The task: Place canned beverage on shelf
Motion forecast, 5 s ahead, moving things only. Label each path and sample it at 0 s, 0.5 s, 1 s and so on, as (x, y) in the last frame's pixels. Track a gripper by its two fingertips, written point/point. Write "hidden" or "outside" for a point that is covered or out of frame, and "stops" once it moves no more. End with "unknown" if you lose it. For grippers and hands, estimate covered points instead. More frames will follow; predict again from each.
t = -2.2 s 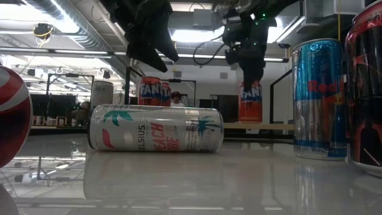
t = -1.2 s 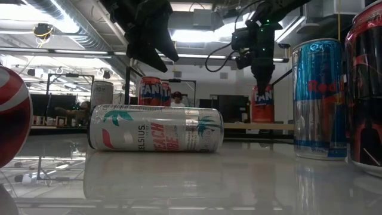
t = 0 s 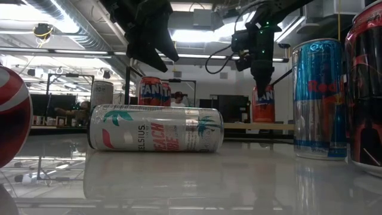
right gripper: (261, 97)/(260, 96) (257, 96)/(258, 94) (245, 77)/(248, 73) (242, 47)/(245, 43) (249, 25)/(253, 21) outside outside outside outside (341, 41)/(381, 29) (345, 80)/(381, 69)

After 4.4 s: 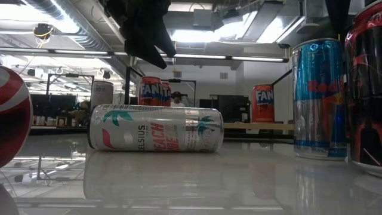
red and black Coca-Cola can: (375, 90) (375, 90) (375, 90) (377, 89) (380, 88) hidden hidden hidden (226, 53) (236, 85) (239, 94)
right gripper: (340, 36)/(381, 24) (344, 71)/(381, 59) (346, 101)/(381, 92) (349, 104)/(381, 95) (352, 103)/(381, 94) outside outside outside (233, 53)/(227, 51) (242, 88)/(238, 85) (246, 96)/(240, 94)

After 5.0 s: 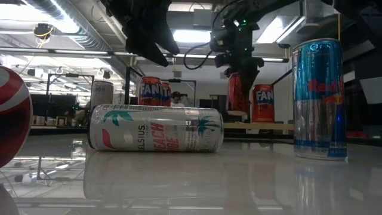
red and black Coca-Cola can: (239, 94) (240, 96) (237, 97) (239, 100) (240, 102) stops
right gripper: (246, 96)/(240, 94) (246, 99)/(241, 96) (243, 99)/(239, 97) (245, 103)/(240, 100) (247, 106)/(242, 103) (249, 107)/(243, 103) (249, 105)/(243, 102) (250, 101)/(244, 98) (252, 83)/(244, 82) (255, 67)/(247, 69) outside

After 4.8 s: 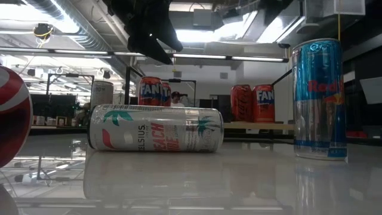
red and black Coca-Cola can: hidden hidden hidden hidden hidden hidden hidden hidden hidden (276, 10) (262, 43)

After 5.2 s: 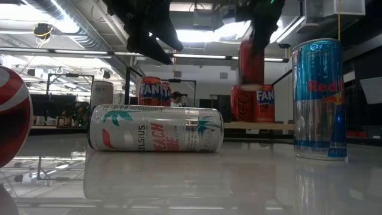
red and black Coca-Cola can: (252, 64) (247, 85) (244, 95) (245, 97) (245, 96) (245, 96) (245, 97) (246, 100) stops
right gripper: (253, 58)/(252, 56) (249, 78)/(249, 77) (245, 89)/(247, 88) (246, 91)/(247, 89) (246, 90)/(247, 89) (246, 90)/(247, 89) (246, 91)/(247, 89) (246, 94)/(247, 93) (244, 95)/(247, 93) (243, 95)/(246, 93) (241, 82)/(244, 80)

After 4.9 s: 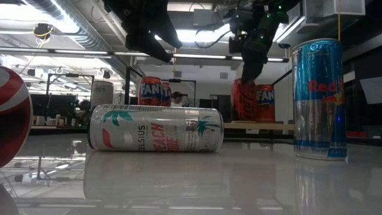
slim white can: hidden hidden hidden hidden hidden hidden hidden hidden hidden (150, 119) (156, 99)
left gripper: (170, 62)/(181, 47) (170, 60)/(181, 47) (176, 42)/(191, 23) (140, 71)/(152, 61) (115, 105)/(128, 100) (120, 119)/(127, 111) (116, 127)/(124, 119) (113, 132)/(121, 125) (117, 125)/(123, 119) (122, 115)/(127, 110) (130, 91)/(132, 87)
right gripper: (242, 85)/(245, 84) (236, 67)/(240, 64) (230, 51)/(234, 48) (234, 36)/(237, 33) (232, 27)/(236, 25) (226, 24)/(229, 22) (226, 24)/(229, 22) (226, 24)/(229, 22) (225, 24)/(228, 22) (223, 24)/(227, 21) (218, 23)/(222, 20)

